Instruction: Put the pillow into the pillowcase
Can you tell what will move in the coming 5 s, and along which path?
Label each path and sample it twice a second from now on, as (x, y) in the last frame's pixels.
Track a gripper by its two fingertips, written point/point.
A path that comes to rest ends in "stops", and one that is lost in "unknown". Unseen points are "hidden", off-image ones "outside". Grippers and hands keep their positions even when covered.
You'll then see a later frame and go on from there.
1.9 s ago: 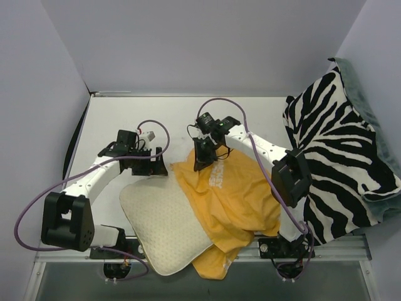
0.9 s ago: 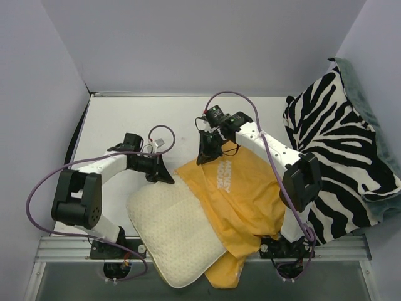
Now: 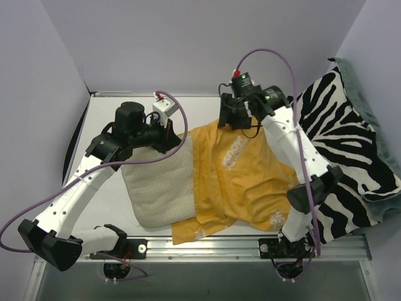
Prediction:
white pillow with yellow edge: (186, 177) (183, 180) (177, 168) (173, 173) (160, 190) (161, 194) (174, 201) (186, 201) (184, 194) (184, 192) (181, 187)
orange Mickey Mouse pillowcase: (238, 179) (235, 180) (229, 182) (222, 174) (215, 178) (212, 171) (227, 174) (234, 172) (232, 169) (231, 168) (230, 165)
robot's left gripper: (182, 141)/(182, 141) (180, 144)/(180, 144) (174, 137)/(174, 137) (162, 139)/(162, 139) (132, 155)/(132, 155) (134, 158)/(148, 153) (152, 182)/(157, 181) (165, 168)/(165, 168) (153, 154)/(169, 150) (178, 209)/(194, 220) (181, 225)/(185, 229)
robot's right gripper: (219, 126)/(232, 128) (198, 134)/(200, 134) (191, 155)/(193, 156) (179, 130)/(181, 130) (163, 168)/(177, 169) (197, 128)/(206, 130) (185, 159)/(187, 159) (168, 173)/(172, 172) (206, 153)/(222, 154) (236, 207)/(258, 215) (211, 218)/(220, 222)

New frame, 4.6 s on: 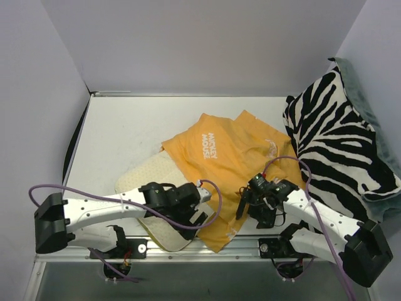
white pillow with yellow edge: (184, 192) (180, 185) (191, 176) (207, 176) (216, 181) (218, 186) (215, 181) (210, 173) (212, 175) stops
orange Mickey Mouse pillowcase: (231, 168) (229, 164) (237, 156) (249, 148) (237, 146) (224, 145) (222, 142) (218, 138) (220, 139) (222, 140) (224, 148)
robot's left gripper: (177, 222)/(192, 237) (183, 223)/(183, 223) (210, 179)/(210, 179) (217, 138)/(217, 138) (159, 168)/(162, 151) (166, 207)/(177, 190) (182, 213)/(186, 207) (164, 185)/(167, 178) (173, 207)/(179, 194) (174, 185)/(175, 184) (170, 175)/(172, 167)
robot's right gripper: (237, 218)/(257, 226) (205, 217)/(206, 218) (214, 184)/(216, 185) (213, 139)/(216, 139) (165, 149)/(184, 148) (228, 179)/(250, 171) (219, 202)/(221, 201) (221, 178)/(240, 169) (226, 180)/(228, 179) (188, 181)/(189, 180) (202, 195)/(203, 195)

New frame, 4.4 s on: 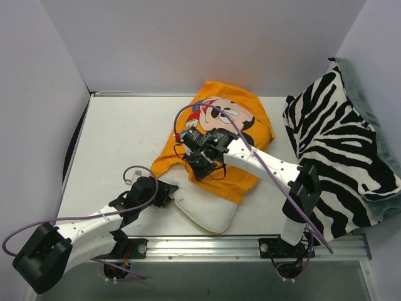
white pillow with yellow edge: (212, 176) (210, 176) (207, 177) (205, 176) (207, 157) (213, 156) (214, 156) (209, 144) (233, 172) (217, 177) (208, 177)
orange Mickey Mouse pillowcase: (222, 139) (223, 147) (225, 154) (226, 159) (220, 148) (227, 147) (227, 147) (222, 132) (252, 154) (237, 170) (221, 169)
robot's left gripper: (175, 193)/(177, 187) (174, 170)/(174, 170) (161, 190)/(167, 175) (165, 213)/(169, 205) (178, 182)/(178, 182) (168, 171)/(174, 161) (162, 171)/(173, 162) (152, 172)/(162, 163) (153, 159)/(163, 153) (149, 175)/(158, 166) (147, 179)/(158, 167)
robot's right gripper: (197, 180)/(199, 179) (194, 190)/(195, 190) (201, 199)/(203, 199) (184, 195)/(186, 194) (157, 173)/(160, 173) (211, 172)/(229, 175) (240, 182)/(258, 195) (237, 159)/(239, 160) (261, 98)/(263, 99) (182, 136)/(196, 139) (177, 128)/(189, 127)

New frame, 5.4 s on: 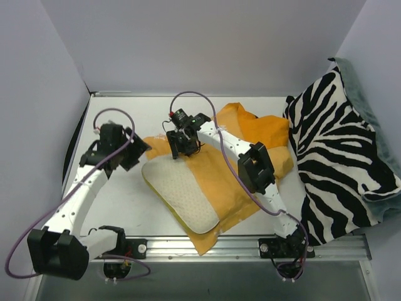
white pillow with yellow edge: (207, 181) (216, 196) (215, 192) (212, 172) (210, 167) (208, 169) (208, 168) (208, 164) (208, 158) (207, 154) (152, 166)
orange Mickey Mouse pillowcase: (226, 168) (226, 181) (224, 176) (209, 155) (189, 150) (190, 150) (190, 150) (190, 147) (190, 145) (193, 144) (132, 171)
robot's left gripper: (139, 160)/(150, 148) (143, 163)/(157, 155) (157, 179)/(162, 177) (173, 202)/(173, 202) (178, 176)/(190, 176) (174, 184)/(185, 190) (173, 190)/(183, 198) (184, 189)/(195, 197) (170, 186)/(181, 194) (199, 192)/(199, 192) (189, 200)/(190, 202)
robot's right gripper: (174, 159)/(185, 156) (189, 166)/(210, 163) (220, 206)/(243, 206) (206, 145)/(225, 148) (226, 170)/(245, 180) (213, 189)/(228, 206) (219, 190)/(235, 208) (217, 203)/(233, 217) (223, 194)/(224, 196) (213, 183)/(215, 185) (193, 179)/(194, 181)

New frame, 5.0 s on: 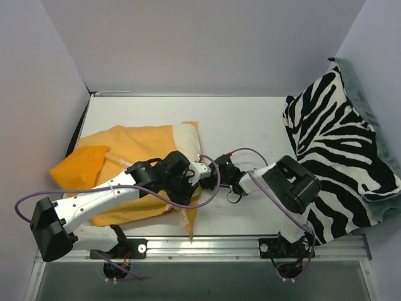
white pillow with yellow edge: (148, 167) (142, 174) (140, 177) (144, 175) (152, 174) (184, 161) (196, 145) (189, 133) (177, 123) (226, 143) (214, 163)
orange Mickey Mouse pillowcase: (128, 172) (120, 181) (117, 185) (122, 185) (137, 186) (173, 179) (186, 170) (187, 166) (187, 159) (212, 176) (204, 200)
robot's left gripper: (188, 201)/(190, 203) (172, 183)/(188, 196) (174, 192)/(179, 195) (183, 178)/(183, 178) (178, 176)/(178, 176) (182, 167)/(194, 173) (188, 137)/(202, 153) (190, 146)/(203, 168) (173, 113)/(187, 119) (151, 106)/(173, 117) (149, 122)/(165, 141)
robot's right gripper: (191, 178)/(192, 180) (182, 182)/(183, 184) (210, 181)/(219, 190) (185, 191)/(196, 198) (204, 183)/(205, 184) (225, 180)/(226, 181) (222, 133)/(223, 134) (204, 119)/(205, 120) (205, 121)/(206, 121) (201, 110)/(203, 109) (191, 109)/(194, 108)

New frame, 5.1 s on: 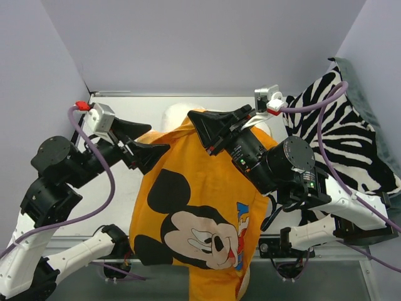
white pillow with yellow edge: (210, 168) (202, 169) (193, 178) (191, 181) (192, 180) (192, 174) (196, 162) (201, 149) (214, 100) (199, 107) (202, 108)
orange Mickey Mouse pillowcase: (202, 206) (197, 210) (194, 212) (194, 214) (196, 214) (198, 209) (202, 198) (207, 186) (219, 124) (201, 119) (206, 114)
robot's left gripper: (153, 125)/(170, 142) (187, 131)/(187, 131) (182, 117)/(182, 117) (186, 118)/(186, 118) (183, 120)/(183, 120) (181, 115)/(181, 115) (181, 112)/(181, 112) (169, 97)/(169, 97) (152, 48)/(152, 48) (136, 27)/(136, 27) outside
robot's right gripper: (191, 109)/(194, 108) (189, 115)/(192, 114) (284, 122)/(310, 119) (237, 136)/(264, 128) (224, 137)/(239, 130) (234, 146)/(254, 130) (225, 140)/(231, 133) (244, 111)/(245, 110) (284, 70)/(287, 69) (269, 60)/(272, 59) (288, 25)/(291, 24)

